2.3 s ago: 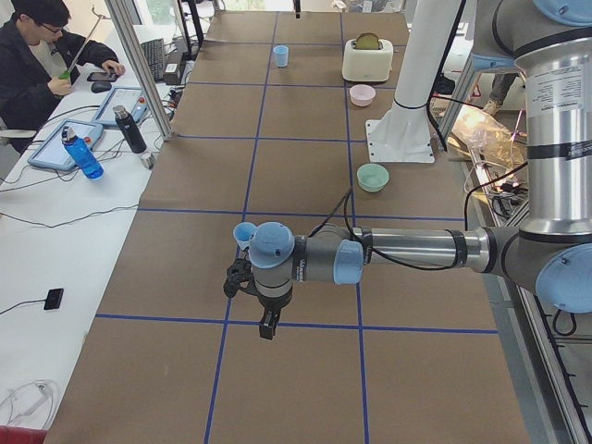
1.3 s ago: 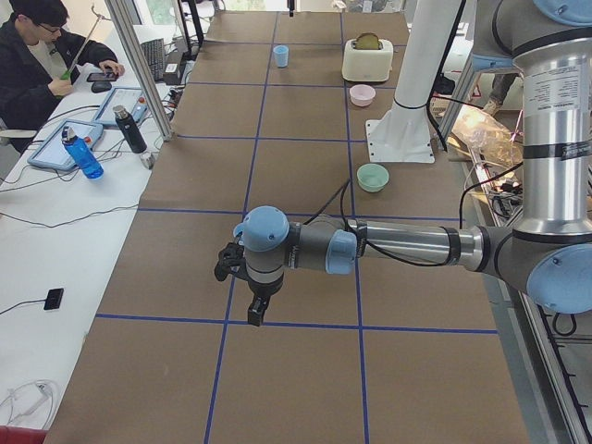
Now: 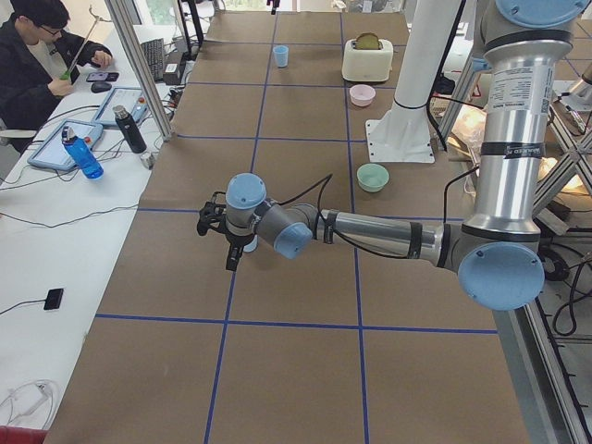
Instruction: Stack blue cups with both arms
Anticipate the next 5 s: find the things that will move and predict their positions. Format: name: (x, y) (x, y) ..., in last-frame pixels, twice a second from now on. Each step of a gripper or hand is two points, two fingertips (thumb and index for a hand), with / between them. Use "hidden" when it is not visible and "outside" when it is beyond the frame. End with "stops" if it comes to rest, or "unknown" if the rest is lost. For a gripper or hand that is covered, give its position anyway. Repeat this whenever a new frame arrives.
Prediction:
light blue cup: (245, 237) (245, 237) (245, 237) (245, 218) (246, 186) (256, 151) (273, 133) (285, 126) (291, 129) stops
robot's left gripper: (233, 266)/(242, 239) (239, 251)/(244, 227) (236, 254)/(242, 233) (242, 244)/(244, 237) (246, 209)/(247, 209) (257, 154)/(257, 153) (283, 131)/(283, 130) (290, 132)/(290, 131) (292, 135)/(293, 133) (289, 129)/(290, 120) (270, 139)/(273, 123)

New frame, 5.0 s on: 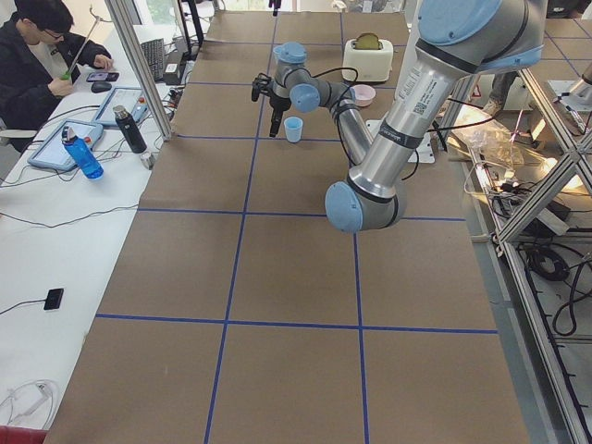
light blue cup: (281, 55) (281, 55) (281, 55) (281, 55) (281, 55) (281, 55) (281, 55) (281, 50) (280, 57) (279, 77) (283, 94)
robot's left gripper: (272, 137)/(275, 120) (229, 197)/(241, 179) (203, 301)/(223, 273) (224, 351)/(243, 317) (231, 356)/(250, 322) (230, 355)/(250, 322) (230, 355)/(249, 321) (231, 356)/(250, 323) (237, 354)/(254, 320) (253, 341)/(261, 305) (258, 342)/(264, 306)
robot's right gripper: (274, 20)/(270, 12) (274, 21)/(271, 14) (276, 31)/(273, 23) (280, 39)/(276, 30) (283, 48)/(279, 39) (280, 54)/(275, 46) (277, 56)/(275, 53) (277, 49)/(276, 49) (270, 44)/(270, 43) (271, 67)/(271, 67) (285, 93)/(285, 93)

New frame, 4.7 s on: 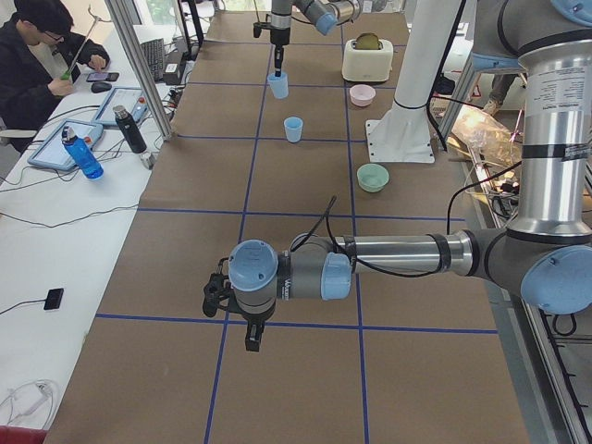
light blue cup: (278, 85) (285, 100) (292, 114) (294, 118) (295, 121) (294, 125) stops
human hand on the left: (68, 80)/(72, 85) (68, 80)/(72, 85) (68, 80)/(72, 85) (68, 80)/(72, 85) (68, 80)/(72, 85) (67, 80)/(71, 85) (65, 83)/(69, 87) (62, 86)/(67, 90) (61, 89)/(65, 93) stops
robot's left gripper: (256, 341)/(262, 305) (259, 343)/(265, 307) (261, 344)/(267, 308) (261, 345)/(267, 308) (261, 344)/(267, 308) (261, 344)/(267, 308) (261, 333)/(267, 298) (261, 330)/(267, 297) (267, 333)/(272, 300) stops
robot's right gripper: (276, 79)/(277, 79) (288, 100)/(288, 100) (291, 109)/(291, 108) (294, 113)/(294, 113) (294, 115)/(295, 114) (288, 112)/(289, 103) (262, 82)/(263, 70) (250, 41)/(248, 31) (269, 22)/(267, 12) (289, 21)/(288, 11) (292, 21)/(291, 12)

